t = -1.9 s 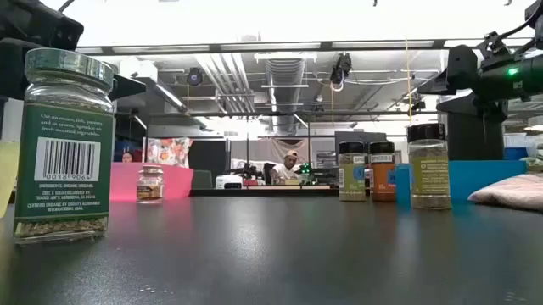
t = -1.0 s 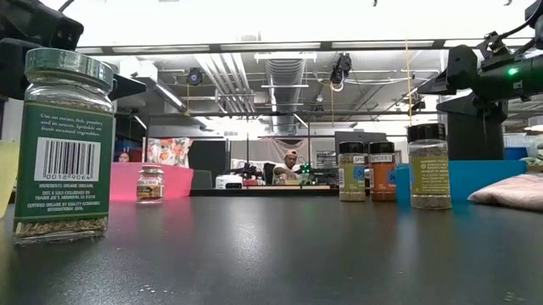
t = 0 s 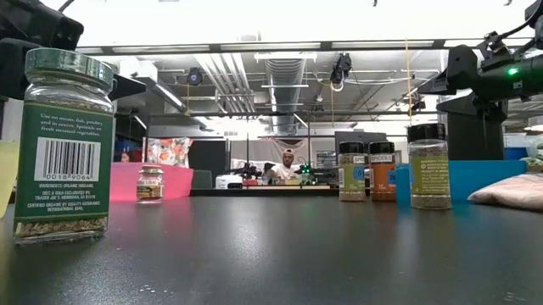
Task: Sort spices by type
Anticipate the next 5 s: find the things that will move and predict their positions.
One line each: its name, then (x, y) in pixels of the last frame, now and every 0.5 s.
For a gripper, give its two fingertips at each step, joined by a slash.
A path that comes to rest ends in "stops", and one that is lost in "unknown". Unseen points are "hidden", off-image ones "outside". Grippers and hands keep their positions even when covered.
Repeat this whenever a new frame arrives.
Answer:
left gripper: (110, 78)/(146, 87) (110, 78)/(146, 87) (110, 78)/(146, 87) (110, 78)/(146, 87) (110, 78)/(146, 87) (112, 73)/(146, 84) (118, 47)/(148, 69) (124, 21)/(149, 54) (138, 6)/(156, 48) (185, 21)/(192, 53) (195, 36)/(198, 66)
right gripper: (417, 91)/(436, 108) (417, 91)/(436, 108) (417, 91)/(436, 108) (417, 91)/(436, 108) (417, 91)/(436, 108) (417, 87)/(435, 105) (415, 72)/(431, 90) (413, 56)/(427, 75) (406, 41)/(418, 60) (383, 86)/(404, 88) (389, 100)/(408, 97)

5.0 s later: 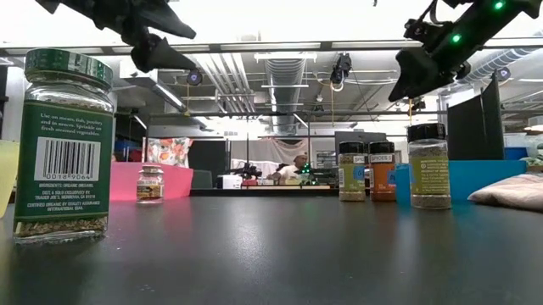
left gripper: (195, 36)/(198, 66) (188, 75)/(175, 90) (176, 109)/(156, 113) (165, 130)/(147, 127) (160, 141)/(146, 136) (158, 151)/(148, 145) (156, 161)/(149, 154) (153, 164)/(148, 159) (149, 165)/(146, 161) (148, 147)/(146, 145) (144, 138)/(153, 138)
right gripper: (389, 100)/(408, 97) (384, 95)/(404, 94) (381, 92)/(402, 93) stops

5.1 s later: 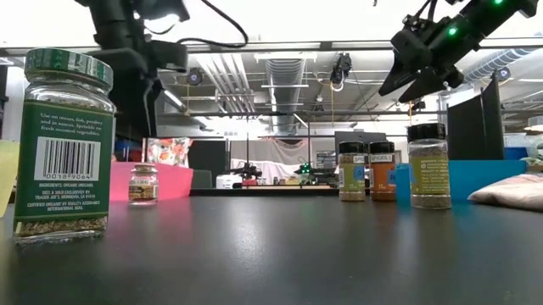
small glass spice jar with brown label: (143, 185) (143, 185) (143, 185) (144, 185) (144, 185) (155, 141) (156, 110) (151, 121) (145, 142) (140, 163) (145, 171)
left gripper: (143, 137)/(154, 137) (142, 157)/(152, 153) (145, 173)/(153, 165) (143, 183)/(152, 173) (148, 180)/(154, 172) (158, 133)/(163, 127) (163, 106)/(153, 103) (159, 119)/(145, 116) (154, 140)/(139, 136) (148, 162)/(133, 157) (156, 167)/(138, 163)

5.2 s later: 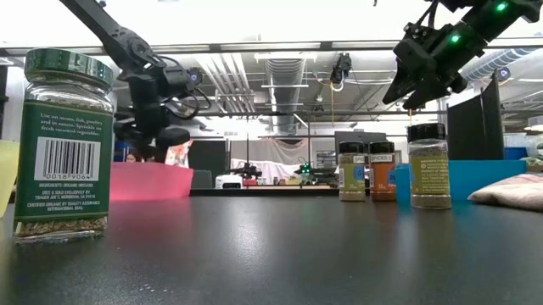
left gripper: (160, 169)/(140, 166) (165, 169)/(147, 166) (164, 170)/(145, 168) (163, 171)/(144, 169) (163, 165)/(145, 163) (177, 137)/(163, 134) (198, 99)/(186, 99) (201, 82)/(192, 84) (204, 79)/(195, 84) stops
right gripper: (384, 103)/(403, 108) (384, 103)/(403, 108) (384, 103)/(403, 108) (384, 103)/(403, 108) (383, 103)/(403, 108) (377, 97)/(397, 106) (382, 88)/(401, 100) (413, 91)/(430, 101) (428, 107)/(448, 117) (415, 125)/(438, 130) (418, 148)/(437, 147)

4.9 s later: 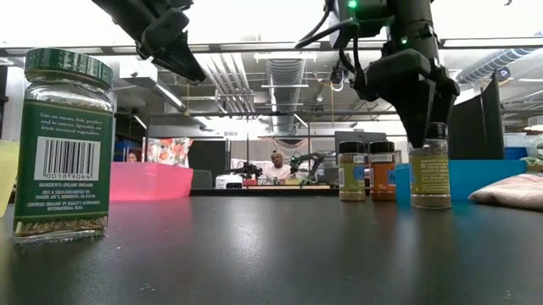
black-capped spice bottle with olive-green label: (429, 166) (425, 159) (397, 124) (366, 95) (387, 117) (410, 147) (411, 163) (410, 171) stops
right gripper: (417, 148)/(438, 147) (414, 140)/(430, 140) (389, 105)/(406, 106) (358, 82)/(379, 83) (377, 110)/(397, 109) (400, 135)/(418, 133) (402, 151)/(420, 149) (400, 159)/(421, 157) (398, 164)/(423, 162) (388, 154)/(416, 154) (369, 103)/(390, 107)

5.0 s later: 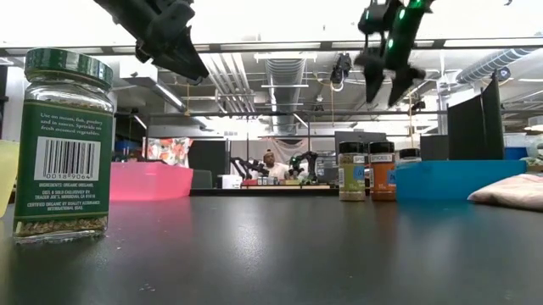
left gripper: (208, 75)/(198, 84) (209, 73)/(199, 83) (203, 57)/(195, 74) (162, 2)/(167, 34) (124, 0)/(141, 30) (110, 0)/(131, 30) (95, 0)/(118, 28) (95, 0)/(118, 27) (101, 0)/(124, 32) (101, 10)/(117, 62) (95, 28)/(105, 75)
right gripper: (369, 103)/(390, 107) (356, 47)/(366, 60) (357, 63)/(362, 65) (348, 56)/(352, 60) (351, 60)/(355, 64) (354, 62)/(358, 67) stops

